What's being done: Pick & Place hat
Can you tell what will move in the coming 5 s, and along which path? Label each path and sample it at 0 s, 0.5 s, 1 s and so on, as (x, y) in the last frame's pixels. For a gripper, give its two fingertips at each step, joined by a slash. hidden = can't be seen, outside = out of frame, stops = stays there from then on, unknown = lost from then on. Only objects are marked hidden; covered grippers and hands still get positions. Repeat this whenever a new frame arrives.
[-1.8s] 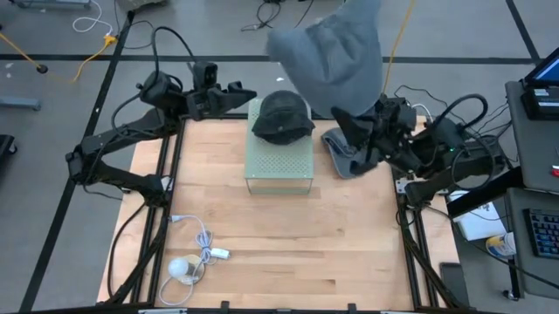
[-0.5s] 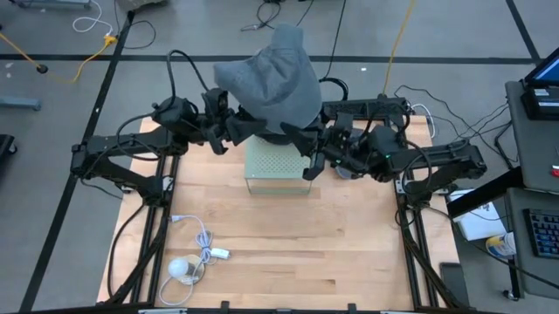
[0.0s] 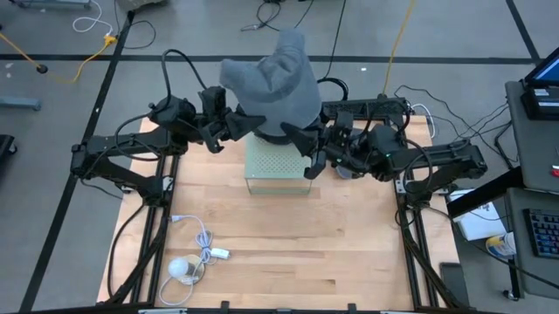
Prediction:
blue-gray baseball cap: (274, 85) (269, 100) (275, 155) (269, 192) (267, 208) (266, 210) (265, 212) (264, 213) (281, 212) (316, 215) (314, 208)
robot's left gripper: (265, 118)/(265, 119) (256, 130)/(256, 130) (253, 175)/(252, 175) (240, 208)/(240, 208) (242, 222)/(242, 222) (241, 226)/(241, 226) (240, 228)/(240, 228) (238, 227)/(238, 227) (240, 224)/(240, 224) (245, 210)/(243, 217) (251, 200)/(249, 208)
robot's right gripper: (281, 124)/(281, 123) (290, 162)/(293, 152) (333, 158)/(335, 145) (325, 164)/(327, 149) (294, 176)/(293, 164) (279, 195)/(276, 184) (276, 192)/(275, 181) (275, 205)/(271, 197) (287, 212)/(287, 212) (311, 211)/(311, 211) (319, 210)/(319, 210)

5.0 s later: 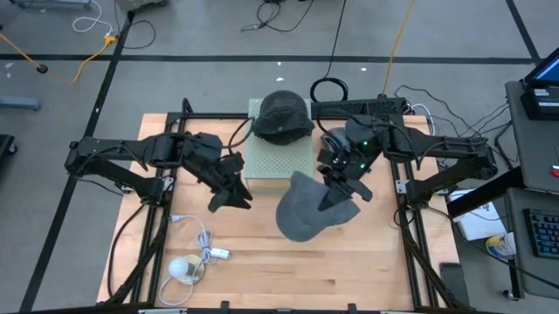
blue-gray baseball cap: (314, 208) (311, 208) (312, 205) (313, 203) (309, 203) (298, 208) (295, 202) (295, 198) (298, 201) (300, 204) (310, 188)
robot's left gripper: (251, 200)/(249, 208) (268, 180)/(266, 189) (288, 192)/(285, 201) (297, 208)/(293, 215) (293, 215)/(293, 215) (276, 222)/(276, 222) (269, 212)/(269, 212) (272, 207)/(272, 207) (272, 206)/(272, 206) (263, 205)/(261, 209) (241, 192)/(239, 197)
robot's right gripper: (319, 210)/(319, 210) (318, 209)/(318, 209) (328, 210)/(328, 210) (329, 206)/(329, 206) (331, 202)/(323, 196) (337, 184)/(332, 175) (333, 176)/(328, 169) (331, 190)/(325, 183) (329, 194)/(326, 191) (335, 200)/(335, 199) (324, 179)/(324, 178)

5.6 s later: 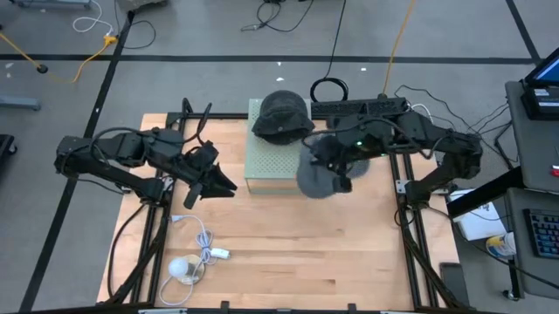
blue-gray baseball cap: (321, 168) (303, 158) (285, 147) (283, 149) (281, 150) stops
robot's right gripper: (312, 163)/(312, 161) (294, 136)/(294, 135) (281, 138)/(281, 137) (280, 136)/(280, 135) (270, 133)/(270, 132) (278, 125)/(277, 124) (280, 128)/(280, 126) (281, 132)/(278, 125) (285, 128)/(285, 116) (321, 127)/(329, 115) (338, 155)/(349, 148)

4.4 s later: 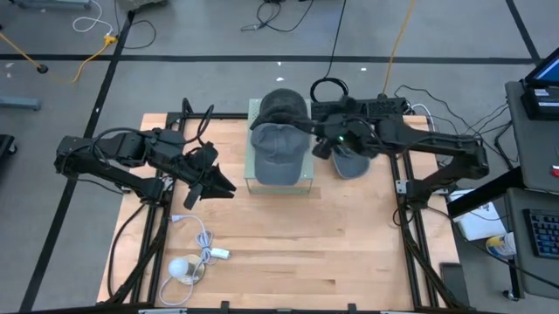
blue-gray baseball cap: (347, 152) (347, 152) (347, 152) (347, 151) (347, 151) (346, 149) (345, 148) (347, 145) (349, 126) (351, 111) (348, 115)
robot's left gripper: (236, 190)/(234, 196) (236, 190)/(235, 196) (236, 190)/(235, 196) (236, 189)/(235, 195) (237, 188)/(235, 193) (239, 182)/(237, 187) (239, 182)/(237, 187) (239, 181)/(238, 186) (239, 181)/(237, 187) (239, 181)/(237, 187) (242, 176)/(240, 182)
robot's right gripper: (314, 124)/(321, 112) (336, 150)/(347, 142) (339, 160)/(350, 152) (334, 171)/(343, 164) (334, 169)/(341, 161) (335, 168)/(341, 161) (343, 165)/(344, 164) (355, 161)/(355, 161) (360, 146)/(360, 146) (366, 125)/(366, 125) (361, 141)/(361, 141)

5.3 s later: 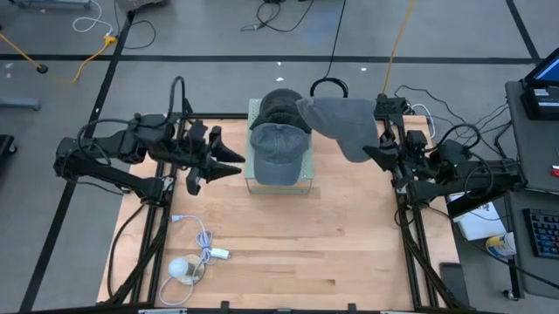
blue-gray baseball cap: (343, 125) (322, 136) (301, 147) (291, 148) (287, 148) (287, 150) (287, 151) (277, 153) (259, 155) (248, 158) (263, 165)
robot's left gripper: (245, 162)/(242, 171) (243, 141)/(239, 162) (236, 131)/(233, 154) (235, 122)/(231, 147) (249, 137)/(245, 162) (253, 143)/(247, 169) (252, 147)/(247, 167) (248, 155)/(248, 157) (245, 142)/(245, 142) (256, 146)/(256, 147) (265, 152)/(264, 152)
robot's right gripper: (363, 146)/(363, 146) (354, 158)/(354, 158) (338, 163)/(338, 163) (327, 161)/(327, 160) (324, 162)/(324, 162) (323, 163)/(322, 163) (323, 164)/(323, 163) (326, 163)/(325, 162) (341, 169)/(338, 162) (364, 162)/(361, 153) (361, 163)/(359, 154)

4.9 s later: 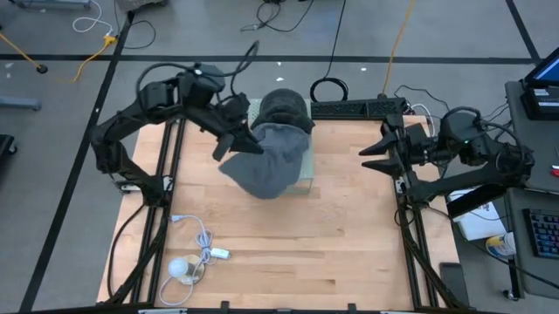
blue-gray baseball cap: (260, 166) (273, 160) (273, 154) (277, 153) (280, 150) stops
robot's left gripper: (262, 150)/(261, 151) (267, 145)/(267, 146) (266, 141)/(265, 142) (274, 127)/(273, 129) (280, 119)/(280, 120) (286, 117)/(286, 118) (286, 119)/(286, 121) (286, 123)/(286, 124) (283, 120)/(283, 126) (279, 110)/(282, 125) (265, 102)/(272, 117)
robot's right gripper: (362, 163)/(359, 154) (360, 163)/(358, 155) (354, 157)/(353, 148) (342, 157)/(342, 149) (341, 157)/(341, 149) stops

